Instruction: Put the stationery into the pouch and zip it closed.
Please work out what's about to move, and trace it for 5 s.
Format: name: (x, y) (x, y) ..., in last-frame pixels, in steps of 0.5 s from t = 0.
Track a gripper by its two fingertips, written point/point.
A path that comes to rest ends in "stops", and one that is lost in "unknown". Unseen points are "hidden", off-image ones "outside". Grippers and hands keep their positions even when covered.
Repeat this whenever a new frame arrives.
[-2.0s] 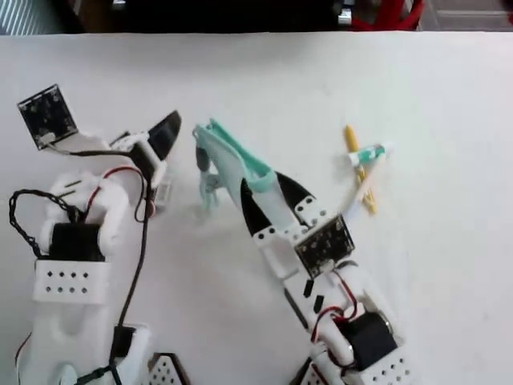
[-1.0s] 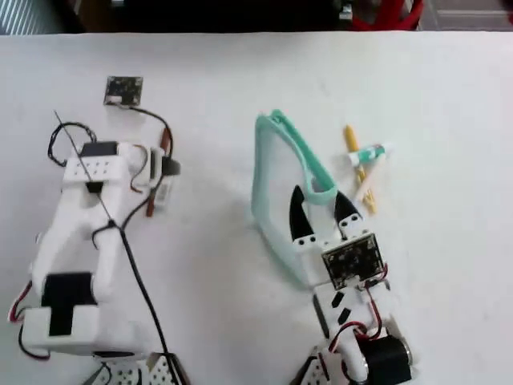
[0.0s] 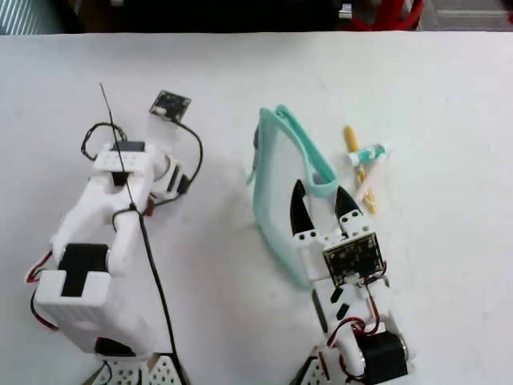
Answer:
translucent pouch with teal zipper: (295, 197) (295, 197) (295, 197) (295, 197) (295, 197) (289, 199) (282, 201) (282, 201) (286, 198) stops
light blue rectangular eraser: hidden hidden hidden hidden (258, 148) (258, 129) (257, 111) (271, 122) (280, 130) (281, 132) (286, 131)
left gripper: (152, 184)/(176, 192) (156, 186)/(172, 192) (182, 174)/(200, 182) (215, 160)/(236, 169) (247, 145)/(272, 156) (247, 126)/(271, 133) (248, 106)/(271, 111) (261, 117)/(284, 122) (270, 125)/(294, 131) (271, 128)/(295, 135) (276, 127)/(300, 135)
right gripper: (299, 179)/(339, 185) (299, 179)/(339, 185) (299, 179)/(339, 185) (299, 179)/(339, 185) (299, 179)/(339, 185) (288, 183)/(325, 186) (277, 187)/(312, 188) (276, 187)/(312, 188) (277, 188)/(317, 185) (279, 189)/(325, 180) (279, 191)/(312, 188)

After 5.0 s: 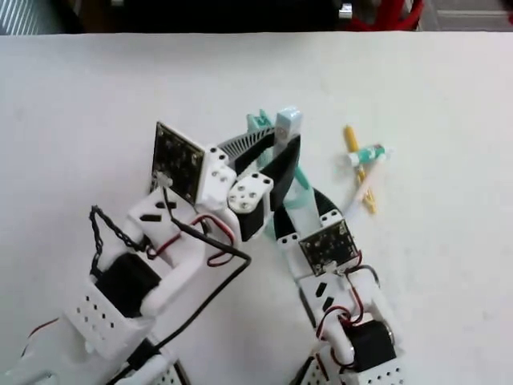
translucent pouch with teal zipper: (289, 196) (289, 196) (297, 193) (304, 191) (309, 191) stops
light blue rectangular eraser: (286, 131) (290, 133) (289, 135) (292, 139) (300, 141) (305, 140) hidden hidden hidden hidden hidden
left gripper: (276, 127)/(300, 135) (280, 130)/(303, 138) (283, 138)/(307, 146) (284, 143)/(312, 154) (280, 144)/(314, 159) (270, 144)/(306, 163) (274, 133)/(310, 152) (283, 119)/(318, 137) (291, 105)/(325, 122) (206, 120)/(241, 126) (142, 135)/(176, 133)
right gripper: (279, 191)/(312, 188) (280, 191)/(314, 185) (285, 191)/(330, 183) (289, 191)/(341, 183) (291, 192)/(344, 186) stops

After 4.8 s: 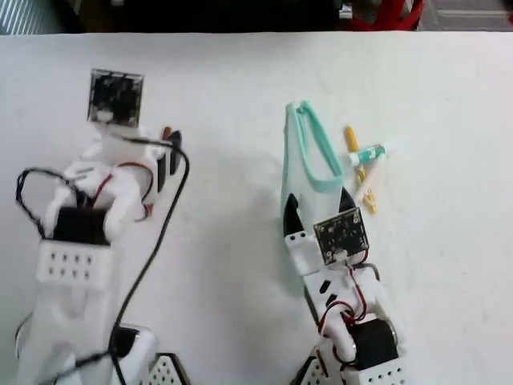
red and black pen: (159, 171) (159, 171) (159, 171) (158, 169) (171, 156) (187, 140) (203, 124) (240, 106) (283, 89) (306, 103) hidden
left gripper: (141, 132)/(178, 131) (144, 138)/(173, 136) (151, 145)/(177, 148) (156, 147)/(172, 150) (168, 135)/(183, 138) (182, 119)/(199, 124) (196, 103)/(215, 109) (230, 81)/(251, 87) (270, 59)/(291, 63) (295, 73)/(315, 78) (295, 113)/(325, 123)

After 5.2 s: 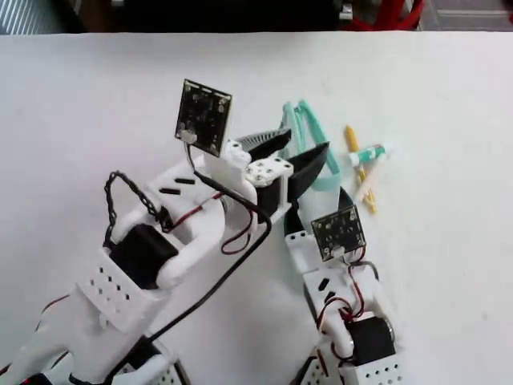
translucent pouch with teal zipper: (311, 192) (310, 192) (309, 192) (308, 192) (321, 174) (270, 181) (231, 169) (254, 189) (259, 198) (250, 219) (239, 230)
left gripper: (291, 129)/(329, 143) (290, 135)/(321, 147) (288, 140)/(313, 150) (287, 146)/(305, 154) (304, 132)/(317, 140) (274, 140)/(286, 148) (250, 137)/(261, 145) (275, 150)/(282, 159) (278, 156)/(285, 165) (267, 178)/(275, 188) (262, 198)/(265, 213)
right gripper: (292, 196)/(340, 187) (291, 196)/(337, 185) (291, 196)/(335, 183) (290, 196)/(332, 181) (290, 202)/(365, 178) (307, 197)/(377, 177) (316, 191)/(382, 170) (317, 186)/(380, 164) (302, 179)/(366, 158) (302, 188)/(331, 144) (267, 204)/(282, 164)

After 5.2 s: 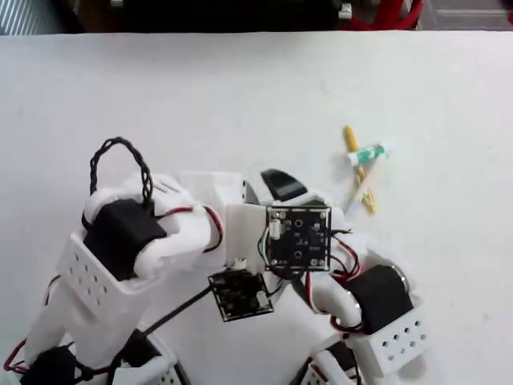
translucent pouch with teal zipper: (234, 234) (236, 221) (249, 199) (246, 180) (243, 179) (236, 202) (241, 216) (244, 218) (242, 217) stops
red and black pen: hidden hidden hidden (236, 173) hidden (240, 211) (248, 217) (250, 216) (254, 205) (256, 188) (249, 195)
left gripper: (260, 205)/(261, 222) (255, 183)/(256, 229) (193, 112)/(206, 169) (124, 159)/(158, 190) (132, 184)/(173, 199) (169, 201)/(204, 231) (180, 206)/(223, 236) (179, 206)/(227, 240) (170, 199)/(222, 237) (162, 185)/(215, 223) (162, 183)/(211, 224)
right gripper: (253, 210)/(262, 172) (261, 218)/(273, 188) (271, 208)/(277, 181) (270, 196)/(278, 172) (271, 194)/(279, 175) (266, 214)/(271, 190) (277, 231)/(280, 201) (279, 239)/(282, 207) (275, 254)/(276, 220) (272, 263)/(271, 229) (271, 261)/(271, 230)

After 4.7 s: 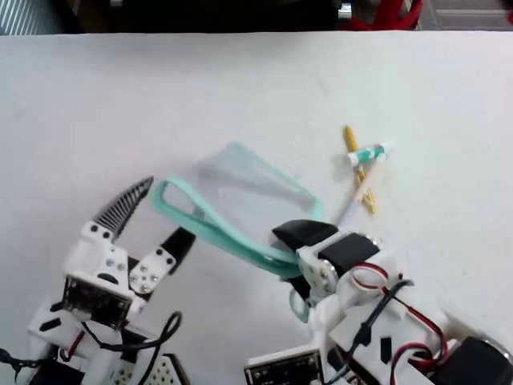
translucent pouch with teal zipper: (242, 209) (243, 217) (242, 213) (240, 204) (233, 220) (233, 235) (240, 242) (250, 240) (259, 235) (266, 229) (270, 216)
red and black pen: (252, 186) (247, 201) (244, 210) hidden hidden hidden hidden hidden hidden hidden hidden
left gripper: (153, 176)/(202, 218) (169, 188)/(217, 228) (186, 201)/(229, 240) (193, 214)/(232, 249) (196, 233)/(229, 272) (203, 242)/(230, 286) (211, 241)/(236, 283) (208, 229)/(231, 272) (220, 226)/(240, 267) (235, 227)/(248, 263) (241, 225)/(246, 253)
right gripper: (273, 264)/(272, 230) (269, 259)/(270, 230) (266, 237)/(270, 213) (260, 214)/(266, 192) (255, 231)/(259, 210) (254, 249)/(256, 229) (255, 258)/(256, 237) (260, 257)/(261, 236) (264, 254)/(266, 231) (266, 251)/(269, 215) (266, 242)/(273, 183)

